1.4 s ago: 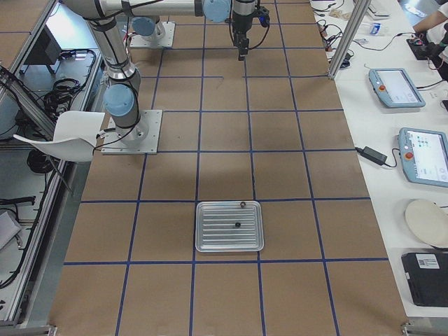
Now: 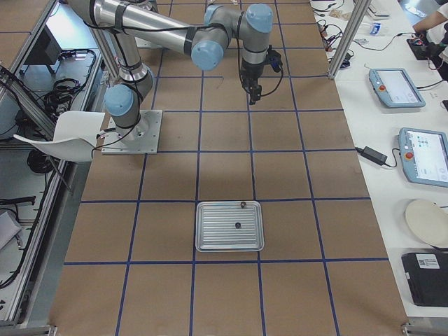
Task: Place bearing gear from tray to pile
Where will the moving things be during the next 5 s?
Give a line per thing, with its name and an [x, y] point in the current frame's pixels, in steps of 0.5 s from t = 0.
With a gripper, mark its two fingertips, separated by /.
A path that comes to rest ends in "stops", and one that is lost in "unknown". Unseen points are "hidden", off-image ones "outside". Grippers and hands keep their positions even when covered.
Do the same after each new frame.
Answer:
small black bearing gear: [238, 225] [238, 225] [238, 225] [238, 225] [238, 225] [238, 226] [238, 227] [244, 210] [253, 166] [251, 127] [242, 101]
robot's right gripper: [245, 89]/[252, 105] [242, 149]/[250, 168] [240, 193]/[247, 213] [237, 208]/[245, 228] [236, 215]/[242, 232] [234, 222]/[237, 230] [235, 223]/[236, 229] [237, 213]/[239, 218] [252, 159]/[254, 163] [256, 107]/[257, 111] [241, 77]/[242, 80]

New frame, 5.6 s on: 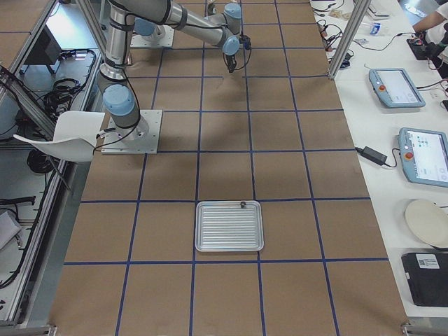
small black bearing gear: [230, 72] [230, 72] hidden hidden hidden hidden [230, 72] [231, 73] [235, 68] [238, 56] [240, 30]
robot's left gripper: outside outside [239, 2]/[239, 11] [240, 31]/[240, 40] [234, 50]/[234, 60] [231, 59]/[230, 69] [230, 64]/[230, 73] [231, 68]/[231, 74] [233, 69]/[233, 72] [241, 52]/[241, 55] [248, 21]/[248, 23]
robot's right gripper: [229, 70]/[230, 73] [236, 63]/[241, 73] [251, 92]/[260, 105] [245, 139]/[260, 152] [233, 192]/[253, 204] [235, 206]/[257, 212] [233, 205]/[255, 210] [233, 205]/[252, 209] [235, 205]/[250, 209] stops

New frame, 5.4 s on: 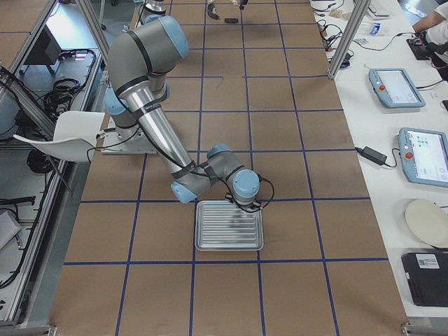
small black bearing gear: [242, 8] [235, 9] [229, 10] hidden hidden hidden hidden hidden hidden hidden hidden
small dark metal bearing gear: hidden hidden [251, 184] [249, 142] [248, 101] [244, 72] [237, 68] stops
robot's left gripper: [241, 6]/[241, 8] [232, 4]/[232, 6] [228, 9]/[228, 11] [228, 10]/[228, 12] [229, 6]/[229, 11] outside/[235, 2] outside outside/[248, 8] [248, 26]/[249, 36] [242, 46]/[242, 57] [238, 54]/[238, 64]
robot's right gripper: [239, 205]/[247, 208] [241, 205]/[246, 207] [252, 184]/[258, 187] [267, 131]/[271, 134] [258, 86]/[260, 89] [240, 67]/[241, 70] [234, 62]/[235, 67] [252, 62]/[253, 74] [259, 57]/[261, 71] [252, 42]/[254, 56] [244, 43]/[246, 56]

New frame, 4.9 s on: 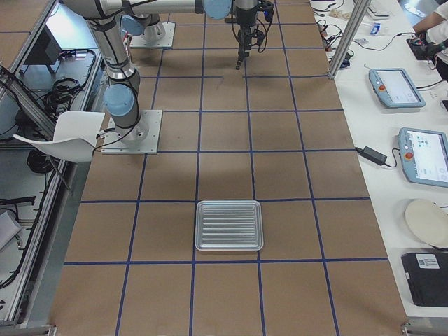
robot's left gripper: [239, 53]/[238, 63] [236, 58]/[236, 67] [237, 61]/[236, 69] [238, 64]/[237, 71] [236, 66]/[236, 69] [240, 62]/[240, 64] [248, 37]/[249, 39] [246, 9]/[246, 11] outside outside/[230, 0] [229, 5]/[229, 6]

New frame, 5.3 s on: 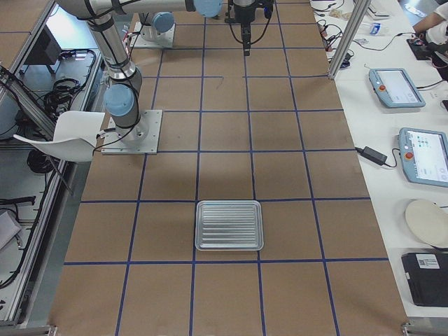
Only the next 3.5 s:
robot's left gripper: [229, 7]/[228, 8] [228, 8]/[227, 10] [227, 7]/[227, 10] outside/[230, 2] outside outside outside outside

